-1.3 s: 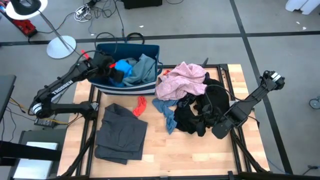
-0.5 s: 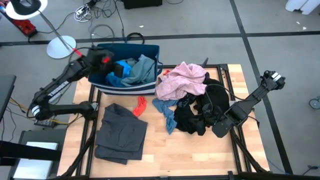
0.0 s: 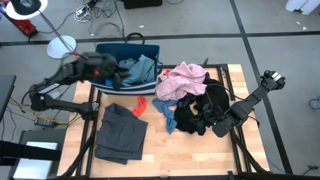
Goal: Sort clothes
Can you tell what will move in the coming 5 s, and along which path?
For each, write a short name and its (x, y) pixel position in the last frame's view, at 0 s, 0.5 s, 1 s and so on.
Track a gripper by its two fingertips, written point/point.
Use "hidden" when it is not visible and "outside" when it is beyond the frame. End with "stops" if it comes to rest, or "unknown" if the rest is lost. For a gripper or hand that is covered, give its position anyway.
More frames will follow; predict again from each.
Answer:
red sock: (140, 106) (140, 106) (140, 106) (141, 106) (144, 107) (148, 108) (149, 102) (137, 80) (122, 58) (115, 55) (113, 65)
robot's left gripper: (129, 70)/(131, 74) (144, 97)/(146, 102) (140, 109)/(144, 112) (137, 110)/(141, 111) (135, 109)/(140, 111) (146, 115)/(146, 115) (147, 107)/(147, 107) (133, 86)/(133, 86) (118, 61)/(118, 61) (106, 55)/(106, 55) (111, 69)/(111, 69)
robot's right gripper: (190, 119)/(192, 117) (190, 120)/(192, 117) (189, 121)/(191, 118) (189, 122)/(191, 119) (189, 123)/(190, 120) (188, 121)/(190, 119) (187, 120)/(189, 117) (185, 117)/(187, 115) (184, 117)/(186, 114) stops

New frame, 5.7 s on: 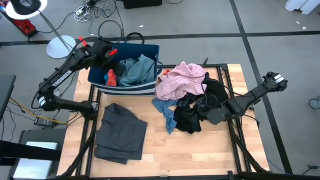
black garment with patterned band: (187, 116) (187, 116) (187, 116) (187, 116) (187, 116) (187, 116) (187, 116) (187, 116) (188, 109) (181, 87) (164, 71)
robot's left gripper: (119, 65)/(123, 68) (134, 83)/(135, 88) (130, 98)/(131, 104) (129, 105)/(129, 111) (129, 109)/(129, 114) (124, 108)/(125, 114) stops
robot's right gripper: (182, 114)/(184, 111) (180, 109)/(181, 105) (183, 111)/(184, 106) (172, 115)/(174, 111) (172, 107)/(175, 104) (180, 104)/(184, 102) (181, 106)/(184, 104) (185, 109)/(185, 108) (189, 97)/(189, 97) (187, 79)/(187, 79) (169, 63)/(169, 63)

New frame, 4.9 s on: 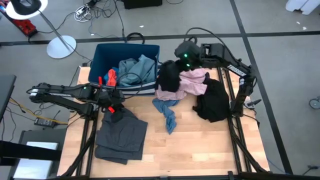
black garment with patterned band: (169, 76) (146, 53) (140, 61) (140, 66) (139, 66) (136, 64) stops
robot's right gripper: (173, 67)/(173, 67) (154, 39)/(154, 39) (135, 48)/(135, 48) (143, 61)/(143, 60) (141, 61)/(144, 59) (153, 53)/(156, 51) (179, 66)/(183, 63) (193, 82)/(198, 80) (205, 102)/(213, 101) (208, 111)/(220, 109) (208, 114)/(219, 113)

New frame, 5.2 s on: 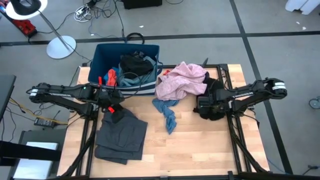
red sock: (111, 78) (111, 78) (111, 78) (111, 78) (111, 78) (111, 78) (114, 80) (118, 82) stops
large black garment: (210, 98) (202, 87) (194, 76) (186, 64) (165, 64) (144, 63) (138, 64) (141, 66) stops
robot's right gripper: (208, 111)/(216, 111) (205, 108)/(207, 107) (201, 88)/(203, 88) (190, 70)/(192, 70) (160, 56)/(161, 55) (140, 62)/(141, 61) (143, 73)/(144, 72) (150, 69)/(152, 67) (148, 70)/(153, 66) (161, 63)/(168, 58) (181, 71)/(189, 65)

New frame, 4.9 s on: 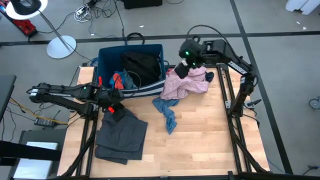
folded gray trousers: (121, 134) (121, 134) (121, 134) (121, 134) (121, 134) (121, 134) (121, 134) (121, 134) (121, 135) (127, 138) (131, 137)
robot's left gripper: (124, 107)/(126, 111) (126, 106)/(128, 111) (129, 108)/(130, 112) (131, 113)/(132, 118) (133, 113)/(133, 121) (124, 116)/(126, 124) (111, 117)/(118, 122) (103, 122)/(111, 125) (107, 132)/(114, 134) (115, 136)/(116, 136) (120, 131)/(121, 131)
robot's right gripper: (180, 69)/(187, 62) (183, 87)/(190, 82) (180, 92)/(185, 87) (179, 99)/(184, 93) (178, 103)/(184, 98) (178, 107)/(185, 102) (178, 109)/(184, 103) (179, 110)/(183, 104) (179, 111)/(183, 105) (179, 112)/(183, 106) (183, 122)/(187, 116)

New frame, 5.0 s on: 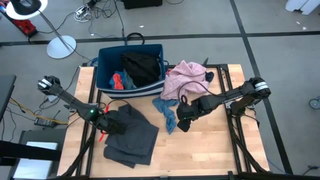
folded gray trousers: (131, 137) (129, 122) (127, 107) (122, 92) (117, 77) (116, 72) (118, 73) (118, 76) (121, 80) stops
robot's left gripper: (120, 131)/(121, 131) (122, 117)/(123, 117) (120, 96)/(121, 96) (106, 63)/(107, 63) (101, 52)/(101, 52) (115, 58)/(116, 59) (124, 65)/(125, 66) (128, 82)/(128, 83) (129, 89)/(129, 89) (131, 82)/(133, 84) (129, 73)/(132, 77)
robot's right gripper: (183, 122)/(187, 116) (182, 127)/(185, 122) (182, 129)/(186, 123) (181, 129)/(184, 124) (179, 128)/(183, 124) (176, 128)/(180, 124) stops

